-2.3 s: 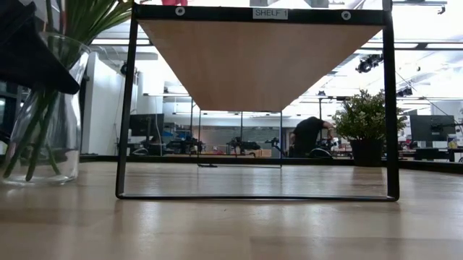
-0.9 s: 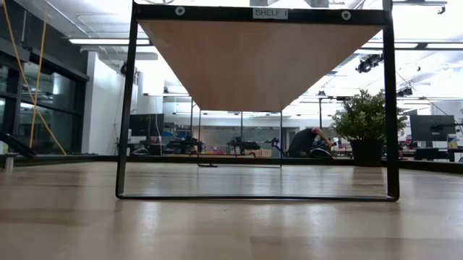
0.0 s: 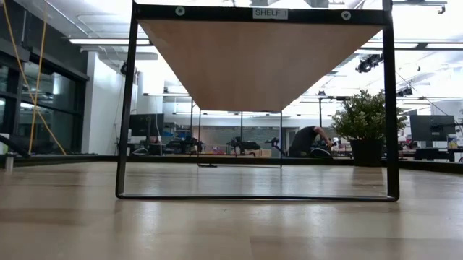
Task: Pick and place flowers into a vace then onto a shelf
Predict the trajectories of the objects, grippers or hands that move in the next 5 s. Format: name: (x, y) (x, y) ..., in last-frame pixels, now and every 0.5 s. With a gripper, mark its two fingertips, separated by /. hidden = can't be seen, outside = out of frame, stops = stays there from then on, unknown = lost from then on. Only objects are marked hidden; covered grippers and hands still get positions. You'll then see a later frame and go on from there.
glass vase with pink and orange flowers: (234, 0) (252, 0) (247, 2) stops
robot's left gripper: outside (253, 18)/(268, 10) (244, 41)/(259, 35) (244, 46)/(259, 40) (242, 51)/(255, 44) (242, 57)/(255, 50) (244, 62)/(257, 56) (243, 62)/(257, 56) (241, 64)/(257, 58) (239, 65)/(260, 56) (237, 63)/(263, 53)

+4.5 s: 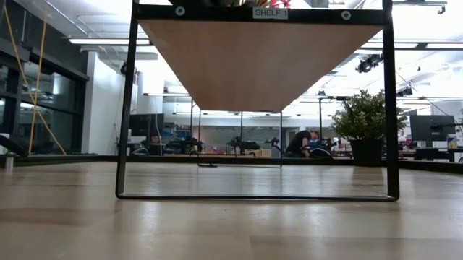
robot's left gripper: (239, 65)/(260, 56) (237, 63)/(263, 53) (221, 45)/(246, 33) (185, 12)/outside (156, 7)/outside (149, 15)/outside (149, 16)/outside (148, 16)/outside (148, 16)/outside (152, 11)/outside (154, 9)/outside

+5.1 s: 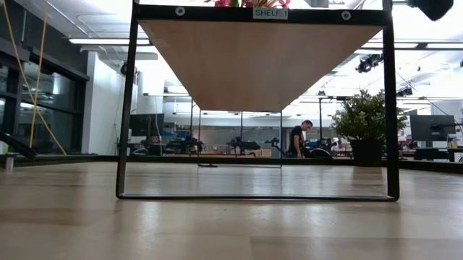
robot's left gripper: (154, 9)/outside (154, 9)/outside (154, 9)/outside (154, 9)/outside (152, 11)/outside (147, 13)/outside stops
robot's right gripper: outside/(406, 9) (449, 44)/(442, 53) outside outside outside outside outside outside outside outside outside

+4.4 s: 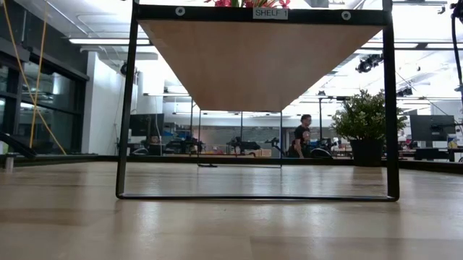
robot's right gripper: outside outside outside outside outside outside outside outside outside/(459, 111) outside/(446, 106) outside/(447, 107)

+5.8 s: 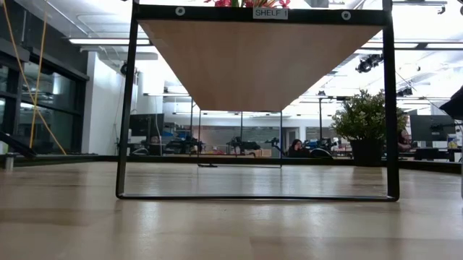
glass vase with blue flowers: (462, 137) (461, 119) (460, 101) (456, 92) (451, 87) (447, 66) (446, 47) hidden hidden hidden hidden
robot's left gripper: (147, 11)/outside (147, 10)/outside (147, 10)/outside (148, 10)/outside (148, 10)/outside (148, 10)/outside (141, 10)/outside (139, 11)/outside (139, 11)/outside (135, 11)/outside (116, 26)/outside
robot's right gripper: outside/(453, 108) outside/(450, 108) outside/(440, 106) outside/(432, 106) (457, 67)/(431, 95) (450, 36)/(425, 68) (434, 2)/(413, 31) outside outside outside outside

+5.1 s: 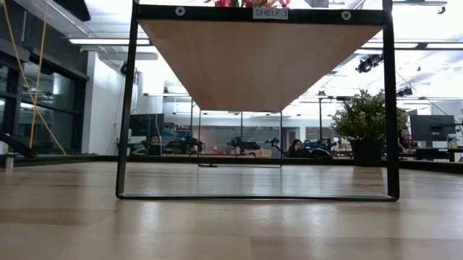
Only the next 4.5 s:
glass vase with blue flowers: hidden (269, 0) (259, 1) (258, 2) stops
robot's left gripper: (111, 31)/outside (88, 44)/(90, 14) (82, 47)/(85, 23) (82, 47)/(85, 22) (82, 47)/(85, 22) (80, 47)/(82, 21) (80, 47)/(83, 21) (80, 47)/(83, 21) (81, 47)/(83, 23) (84, 45)/(87, 28)
robot's right gripper: outside outside outside outside/(249, 10) outside/(246, 10) outside/(246, 14) outside/(245, 14) outside/(248, 18) outside/(274, 24) outside/(312, 26)

